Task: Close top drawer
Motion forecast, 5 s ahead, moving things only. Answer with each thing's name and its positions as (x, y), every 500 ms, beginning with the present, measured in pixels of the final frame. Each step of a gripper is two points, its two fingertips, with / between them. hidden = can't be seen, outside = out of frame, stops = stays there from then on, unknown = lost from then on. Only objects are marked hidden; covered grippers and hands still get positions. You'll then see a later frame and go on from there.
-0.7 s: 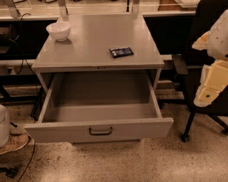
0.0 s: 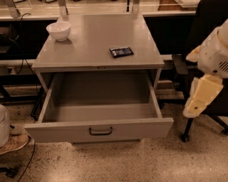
gray drawer with black handle: (100, 104) (100, 104) (100, 104) (100, 104) (100, 104) (100, 104) (100, 100) (100, 97) (101, 93) (101, 88) (100, 85)
robot gripper with yellow fingers: (189, 114)/(188, 58) (175, 125)/(179, 73) (161, 136)/(170, 88) (158, 141)/(167, 100) (155, 145)/(164, 112) (151, 146)/(159, 120) (145, 138)/(153, 116) (142, 132)/(150, 112) (139, 125)/(147, 106) (133, 114)/(142, 98) (126, 105)/(135, 89)

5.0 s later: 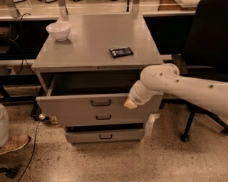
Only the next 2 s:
gray drawer with black handle: (100, 85) (101, 82) (101, 79) (101, 78) (100, 77)
robot gripper with yellow fingers: (126, 105)/(135, 89) (123, 100)/(132, 85) (122, 96)/(130, 81) (122, 94)/(131, 79) (126, 95)/(135, 80)

